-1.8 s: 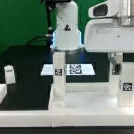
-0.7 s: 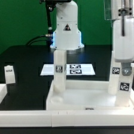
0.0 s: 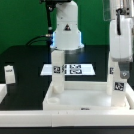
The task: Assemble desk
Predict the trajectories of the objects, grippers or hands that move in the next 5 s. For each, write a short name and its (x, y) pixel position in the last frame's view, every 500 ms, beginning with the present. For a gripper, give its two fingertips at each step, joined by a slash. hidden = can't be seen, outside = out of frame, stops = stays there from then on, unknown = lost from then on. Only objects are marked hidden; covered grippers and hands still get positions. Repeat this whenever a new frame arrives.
gripper: (129, 69)/(127, 76) (118, 57)/(119, 61) (108, 54)/(111, 56) (86, 46)/(98, 45) (64, 44)/(84, 41) (46, 44)/(70, 40) (26, 49)/(50, 46) (13, 58)/(36, 55) (6, 65)/(27, 62) (8, 67)/(29, 63) (1, 66)/(22, 63)

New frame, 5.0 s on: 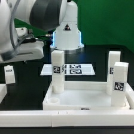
white desk leg: (10, 75) (10, 75) (10, 75) (10, 75) hidden (7, 61) (17, 57) (25, 49) (27, 44) (30, 45) (45, 57)
gripper: (1, 66)/(22, 63) outside/(17, 69) outside/(18, 72) (0, 74)/(19, 74) (6, 74)/(14, 74) (2, 58)/(11, 58) (12, 55)/(21, 54) (20, 40)/(30, 40) (24, 31)/(36, 30) (20, 30)/(32, 30) (39, 43)/(51, 43)

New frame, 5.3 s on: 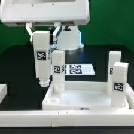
white desk top: (87, 99) (87, 99) (87, 99) (86, 99) (84, 99) (82, 98) (82, 98) (82, 98) (82, 99) (83, 97) (83, 96)
white desk leg: (119, 85) (119, 85) (119, 85) (119, 85) (116, 85) (113, 85) (113, 85) (113, 85) (115, 85) (117, 79) (119, 77)
white desk leg: (58, 71) (58, 71) (59, 71) (59, 71) (57, 71) (55, 71) (55, 71) (55, 71) (55, 71) (52, 73) (50, 74)
white desk leg: (114, 73) (114, 73) (114, 73) (114, 73) (112, 73) (110, 73) (110, 73) (110, 73) (110, 73) (103, 69) (100, 68)
white desk leg: (43, 58) (49, 70) (50, 74) (52, 77) (51, 80) (46, 81) (47, 81) (47, 81) (47, 81) (56, 84) (59, 85)
gripper: (37, 44)/(49, 44) (44, 57)/(56, 57) (47, 62)/(59, 62) (46, 63)/(58, 64) (47, 68)/(58, 69) (40, 68)/(59, 69) (35, 61)/(61, 60) (35, 70)/(60, 70) (42, 70)/(52, 70) (54, 72)/(58, 75) (57, 72)/(60, 78)

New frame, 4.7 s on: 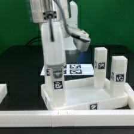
white desk top: (83, 96) (83, 96) (83, 96) (84, 97) (85, 97) (86, 98) stops
white desk leg: (119, 77) (119, 77) (119, 77) (119, 78) (120, 79) (121, 79) stops
white desk leg: (100, 68) (100, 68) (100, 68) (101, 68) (103, 69) (105, 69) stops
gripper: (58, 72)/(58, 77) (55, 72)/(67, 77) (48, 72)/(72, 74) (53, 73)/(69, 74) (57, 73)/(63, 76) (58, 72)/(58, 76) (53, 70)/(65, 76) (48, 73)/(73, 75) (49, 74)/(68, 75) (55, 73)/(60, 76) (59, 74)/(57, 78)

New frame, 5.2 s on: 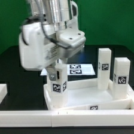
white desk top: (86, 97) (86, 97) (86, 97) (86, 97) (86, 97) (86, 97) (86, 97) (86, 97) (86, 98) (90, 99) (92, 100)
white desk leg: (121, 79) (121, 79) (121, 79) (121, 79) (121, 79) (121, 79) (121, 79) (121, 79) (121, 79) (124, 83) (126, 85)
white desk leg: (52, 74) (52, 74) (52, 74) (52, 74) (52, 74) (52, 74) (52, 74) (52, 74) (52, 74) (57, 73) (59, 72)
white desk leg: (104, 69) (104, 69) (104, 69) (104, 69) (104, 69) (104, 69) (104, 69) (104, 69) (104, 69) (111, 70) (115, 72)
gripper: (63, 75)/(56, 79) (63, 73)/(61, 81) (56, 74)/(67, 81) (54, 75)/(68, 80) (60, 76)/(59, 80) (61, 76)/(57, 80) (60, 73)/(69, 82) (50, 74)/(74, 78) (54, 75)/(67, 79) (57, 75)/(58, 79) (59, 75)/(54, 80)

